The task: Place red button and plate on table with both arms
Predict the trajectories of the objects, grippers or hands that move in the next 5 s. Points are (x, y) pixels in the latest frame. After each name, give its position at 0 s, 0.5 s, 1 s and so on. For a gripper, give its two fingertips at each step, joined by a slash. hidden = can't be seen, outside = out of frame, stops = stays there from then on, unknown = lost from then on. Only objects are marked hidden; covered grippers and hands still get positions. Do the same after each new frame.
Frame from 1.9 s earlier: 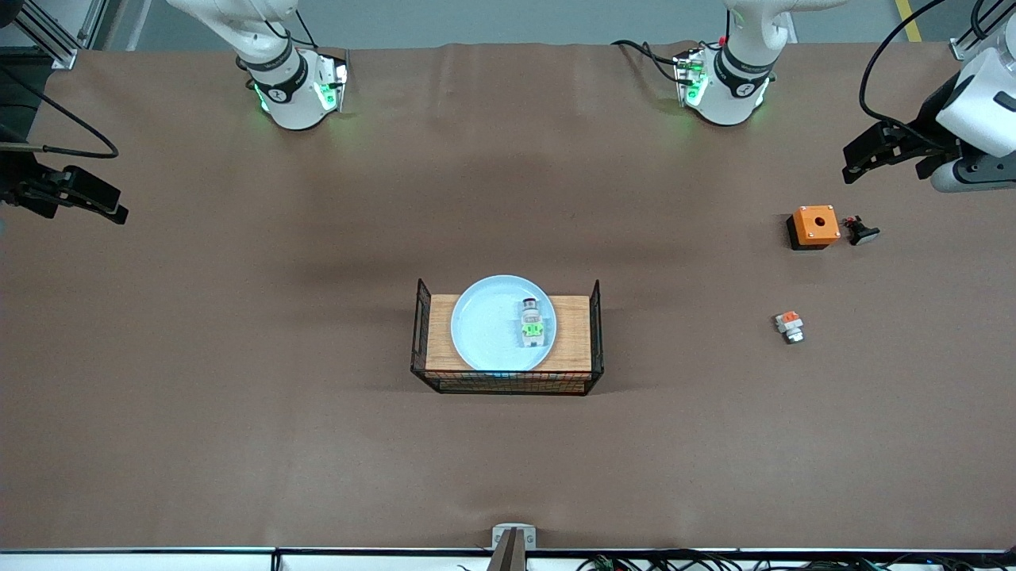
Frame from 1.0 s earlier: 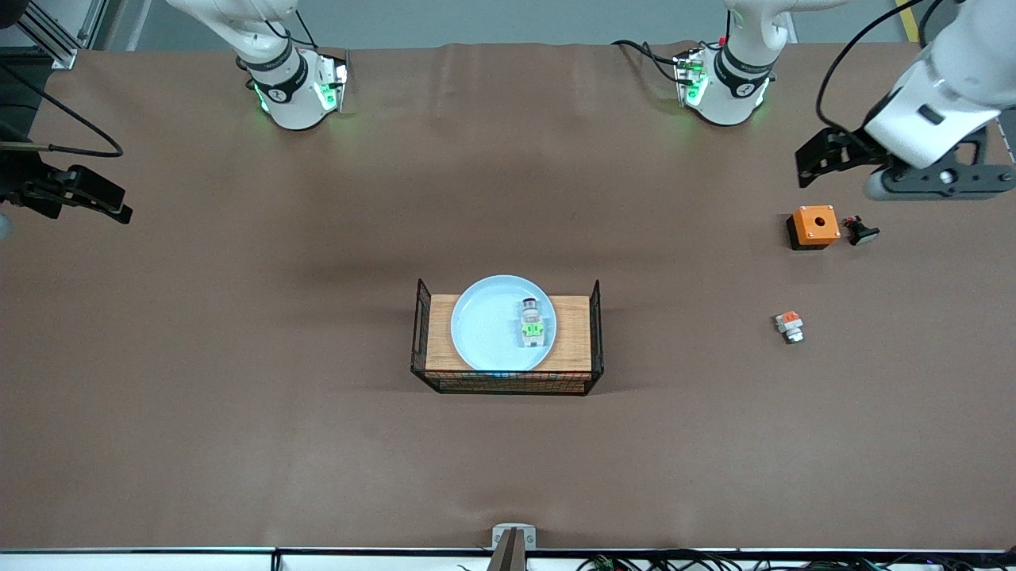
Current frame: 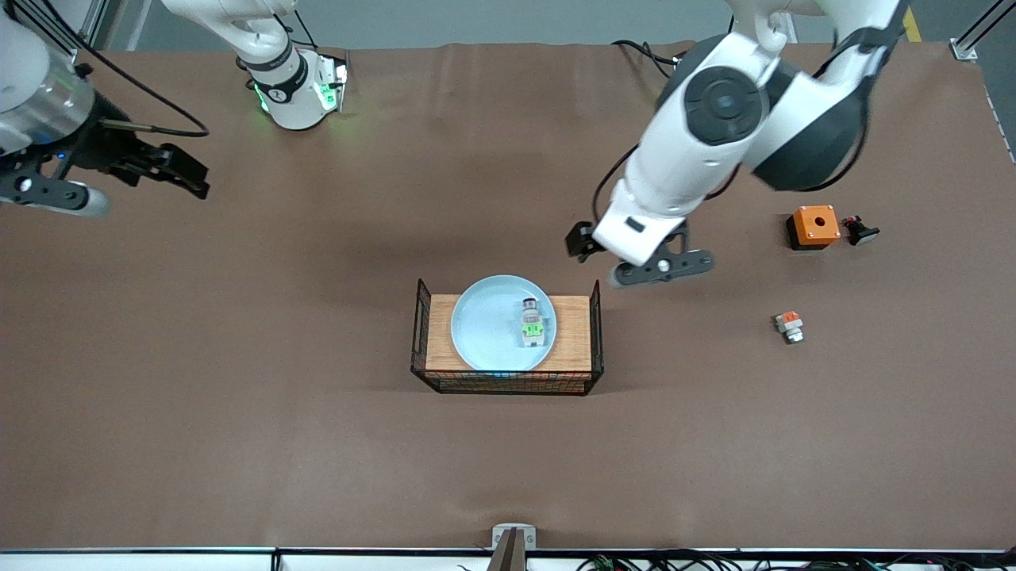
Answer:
push button with green label: (532, 322) (532, 322) (532, 322) (534, 322) (543, 320) (551, 319) (628, 328) (716, 339) (792, 346) (830, 343) (853, 348)
robot's left gripper: (583, 254)/(637, 246) (511, 285)/(560, 278) (504, 318)/(545, 311) (509, 322)/(545, 317) (516, 324)/(537, 323) (530, 320)/(553, 317) (626, 321)/(652, 315) (717, 337)/(743, 333) (777, 344)/(803, 341) (814, 339)/(839, 337) (838, 343)/(861, 342)
robot's right gripper: (140, 181)/(203, 193) (200, 160)/(252, 182) (251, 163)/(297, 192) (309, 171)/(348, 206) (351, 169)/(385, 206) (396, 176)/(424, 214) (445, 203)/(466, 242) (474, 241)/(484, 284) (485, 267)/(493, 306) (489, 278)/(496, 310) (494, 281)/(499, 304)

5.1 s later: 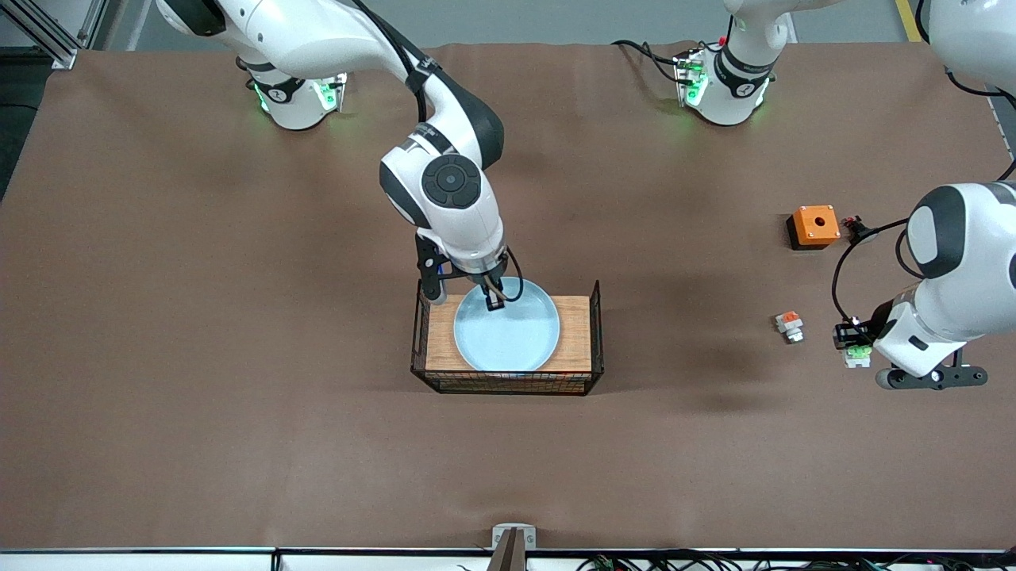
light blue plate: (506, 327) (523, 325) (516, 330) (515, 330) (509, 304) (498, 266) (477, 231) (344, 230) (248, 258) (219, 292) (216, 314)
push button with green label: (856, 349) (848, 352) (842, 356) (839, 357) stops
robot's left gripper: (838, 345)/(861, 343) (832, 350)/(853, 348) (828, 355)/(848, 354) (826, 355)/(845, 354) (821, 357)/(857, 356) (835, 363)/(884, 363) (859, 335)/(918, 335) (840, 281)/(903, 277) (810, 244)/(875, 238) (833, 214)/(902, 206) (851, 185)/(915, 179)
robot's right gripper: (494, 281)/(499, 304) (495, 289)/(497, 300) (498, 293)/(499, 294) (501, 290)/(502, 292) (501, 280)/(502, 282) (493, 245)/(493, 246) (456, 174)/(457, 175) (301, 180)/(302, 181) (180, 231)/(182, 232) (163, 284)/(165, 284) (159, 316)/(160, 316)

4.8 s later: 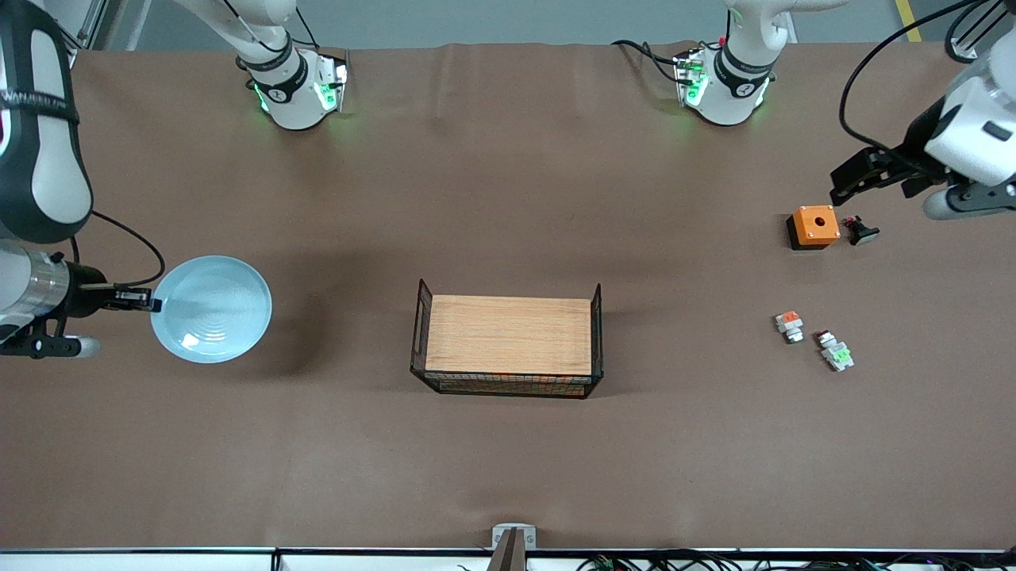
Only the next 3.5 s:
light blue plate: (211, 309) (222, 319) (232, 324) (239, 327) stops
robot's left gripper: (837, 199)/(902, 192) (842, 178)/(906, 173) (835, 179)/(900, 174) (835, 181)/(900, 176) (839, 184)/(903, 178) stops
robot's right gripper: (157, 307)/(158, 307) (168, 322)/(170, 322) (191, 325)/(192, 325) (193, 331)/(196, 330) (169, 342)/(197, 339) (144, 327)/(188, 327) (127, 274)/(181, 279) (84, 222)/(146, 228)

